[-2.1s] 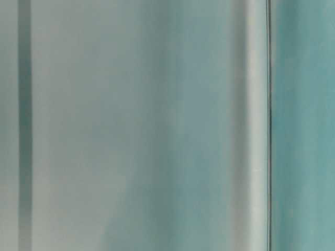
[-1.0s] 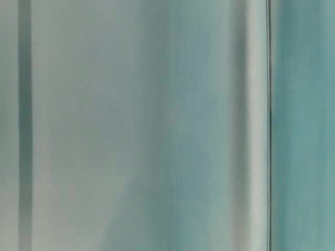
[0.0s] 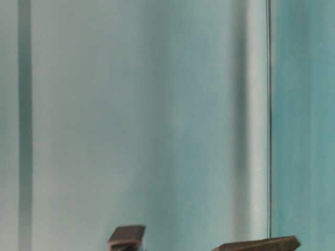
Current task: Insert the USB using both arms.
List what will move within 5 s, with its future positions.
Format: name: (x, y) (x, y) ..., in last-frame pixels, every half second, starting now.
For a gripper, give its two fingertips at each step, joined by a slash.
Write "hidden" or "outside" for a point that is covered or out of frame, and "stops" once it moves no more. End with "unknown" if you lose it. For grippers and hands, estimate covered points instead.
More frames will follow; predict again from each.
right gripper (lower): (298, 241)/(322, 250) (316, 231)/(334, 246) (323, 228)/(334, 245) (330, 225)/(334, 244) (331, 226)/(334, 245) (333, 225)/(334, 244) (334, 221)/(334, 241) outside outside outside outside

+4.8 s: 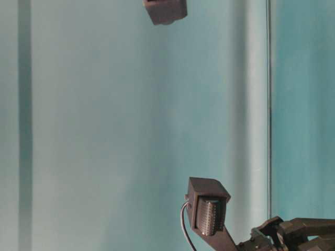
black USB male plug with thin cable: hidden hidden (180, 9) (173, 7) (171, 22) (170, 42) (171, 58) (177, 75) (180, 79) (181, 80) (183, 80)
black USB female socket with thick cable: hidden (332, 230) (211, 229) (165, 207) (165, 165) (174, 137) (183, 122) (184, 115) (187, 112) (191, 111) (194, 110)
left gripper (upper): outside outside (174, 6)/(187, 2) (168, 5)/(181, 1) (165, 23)/(179, 18) (163, 44)/(178, 38) (163, 60)/(179, 55) (170, 77)/(186, 73) (172, 81)/(188, 77) (174, 82)/(189, 77) (175, 82)/(191, 78)
right gripper (lower): outside (329, 229)/(334, 234) (200, 223)/(218, 227) (153, 202)/(175, 202) (155, 163)/(177, 161) (163, 136)/(186, 134) (173, 123)/(195, 120) (173, 114)/(195, 111) (176, 111)/(198, 108) (179, 109)/(203, 107) (182, 108)/(206, 106)

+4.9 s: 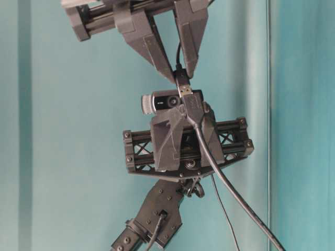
black USB male plug with thin cable: (183, 81) (185, 80) (186, 79) (187, 80) (187, 81) (187, 82) (188, 80) (192, 80) (193, 77) (202, 72) (271, 57)
black USB female socket with thick cable: (194, 110) (194, 110) (194, 110) (194, 110) (194, 106) (194, 103) (195, 103) (198, 103) (197, 100) (208, 96) (279, 84)
left gripper (upper): (175, 83)/(191, 78) (176, 82)/(192, 77) (178, 81)/(194, 76) (179, 81)/(194, 76) (179, 85)/(195, 80) (180, 88)/(196, 82) (180, 87)/(197, 81) (184, 87)/(201, 82) (183, 84)/(204, 80) (163, 74)/(213, 71) outside
right gripper (lower): (182, 108)/(206, 106) (182, 109)/(206, 106) (182, 109)/(206, 106) (182, 109)/(206, 106) (182, 105)/(205, 102) (182, 101)/(204, 98) (183, 97)/(205, 94) (186, 93)/(208, 90) (186, 90)/(207, 87) (196, 84)/(215, 82) (273, 73)/(283, 73)

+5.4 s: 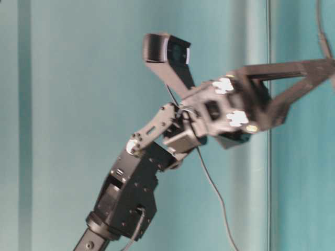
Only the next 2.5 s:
right gripper (lower): (332, 64)/(334, 66) (334, 74)/(334, 78) (324, 56)/(328, 59) (228, 123)/(236, 123) (133, 191)/(144, 187) (76, 231)/(89, 225)

